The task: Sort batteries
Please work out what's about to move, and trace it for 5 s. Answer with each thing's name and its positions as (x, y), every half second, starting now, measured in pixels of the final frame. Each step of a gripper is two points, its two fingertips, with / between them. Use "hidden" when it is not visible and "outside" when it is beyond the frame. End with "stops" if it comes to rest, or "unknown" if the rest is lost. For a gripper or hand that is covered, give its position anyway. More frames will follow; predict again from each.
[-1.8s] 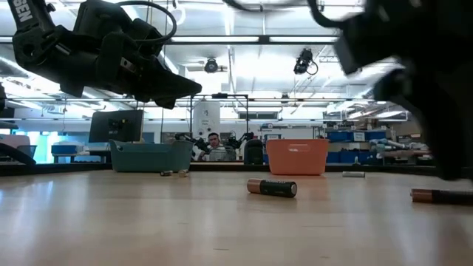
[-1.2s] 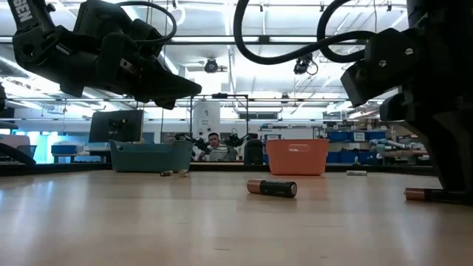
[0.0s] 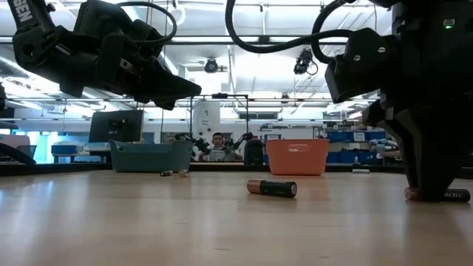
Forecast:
black and copper battery: (438, 195) (400, 191) (346, 136) (287, 69) (228, 1) hidden hidden hidden hidden hidden hidden
robot's left gripper: (200, 89)/(200, 89) (200, 89)/(200, 89) (201, 85)/(201, 85) (207, 51)/(207, 50) (218, 24)/(212, 13) (223, 61)/(220, 54) (220, 82)/(220, 77) (218, 85)/(218, 81) stops
robot's right gripper: (441, 216)/(432, 213) (410, 198)/(405, 197) (345, 157)/(343, 156) (250, 25)/(251, 27) outside (263, 85)/(263, 85) (286, 144)/(287, 144) (290, 170)/(291, 170) (286, 145)/(288, 145) (329, 138)/(329, 138) (353, 152)/(353, 152)

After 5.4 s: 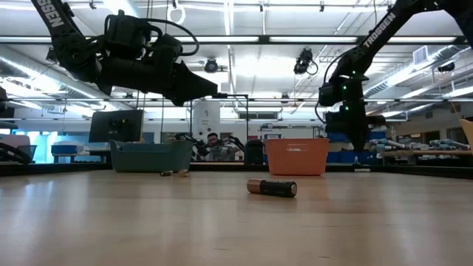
robot's left gripper: (217, 91)/(217, 87) (217, 92)/(217, 89) (217, 93)/(217, 89) (217, 93)/(217, 89) (217, 93)/(217, 89) (216, 95)/(216, 92) (215, 98)/(215, 95) stops
robot's right gripper: (359, 153)/(359, 153) (374, 150)/(374, 149) (442, 141)/(443, 141) outside (370, 120)/(370, 120) (366, 155)/(366, 155) (371, 150)/(371, 150) (444, 93)/(444, 94) outside outside (443, 130)/(442, 130)

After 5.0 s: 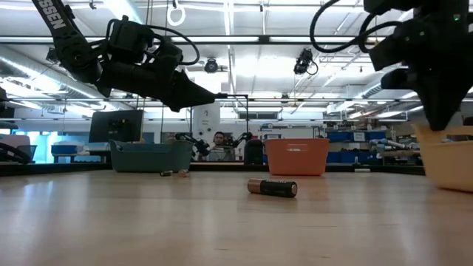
silver battery: (362, 170) (362, 170) (362, 170) (362, 170) (362, 170) (363, 170) (365, 170) (370, 170) (375, 171) stops
yellow plastic bin: (469, 158) (455, 160) stops
robot's right gripper: (443, 130)/(442, 130) (379, 100)/(379, 100) (347, 131)/(347, 131) (360, 159)/(360, 159) (360, 160)/(360, 160) (355, 158)/(355, 158) (366, 169)/(366, 169) (366, 169)/(366, 168) (364, 162)/(363, 161) (366, 165)/(364, 162) (369, 164)/(366, 161)

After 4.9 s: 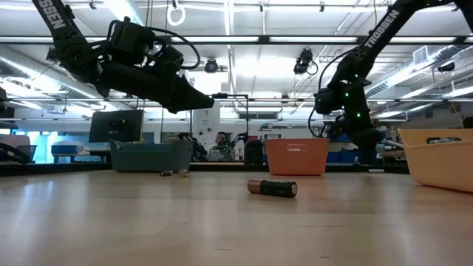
robot's right gripper: (369, 164)/(367, 161) (370, 165)/(368, 162) (364, 153)/(368, 152) (361, 162)/(372, 161) (359, 173)/(378, 170) (357, 174)/(374, 172) (357, 162)/(373, 160) (370, 167)/(381, 163) (378, 162)/(387, 159) (384, 160)/(381, 159) (384, 170)/(376, 169)

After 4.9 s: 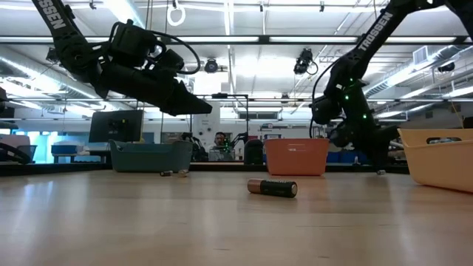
silver battery: (381, 172) (385, 172) (385, 172) (376, 172) (368, 172) (368, 172) (368, 172) (367, 172) (361, 163) (340, 168) (332, 170)
robot's right gripper: (384, 169)/(377, 167) (388, 175)/(380, 174) (384, 176)/(382, 176) (370, 171)/(369, 171) (365, 161)/(364, 161) (364, 172)/(363, 171) (367, 179)/(365, 177) (364, 178)/(363, 178) (355, 164)/(355, 164) (348, 138)/(348, 137) (345, 102)/(345, 102)

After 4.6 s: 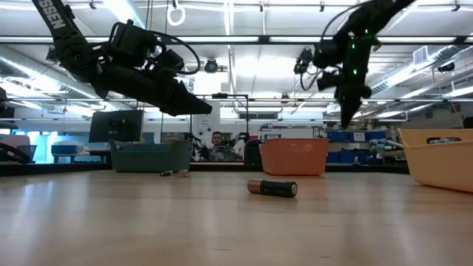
orange-red plastic bin: (294, 157) (294, 157) (294, 157) (294, 157) (294, 157) (294, 157) (294, 157) (293, 150) (283, 155) stops
robot's left gripper: (211, 111)/(212, 109) (211, 111)/(212, 109) (211, 111)/(212, 109) (203, 125)/(203, 123) (180, 144)/(177, 144) (187, 140)/(185, 139) (207, 117)/(207, 116) (207, 117)/(207, 117) (207, 117)/(208, 116) (207, 117)/(207, 117) (205, 120)/(205, 120)
robot's right gripper: (344, 129)/(344, 128) (347, 96)/(347, 97) (341, 113)/(341, 113) (336, 119)/(336, 119) (324, 96)/(324, 96) (326, 108)/(326, 108) (324, 150)/(325, 150) (325, 165)/(325, 165) (329, 170)/(330, 170) (332, 161)/(333, 160) (339, 166)/(338, 164)

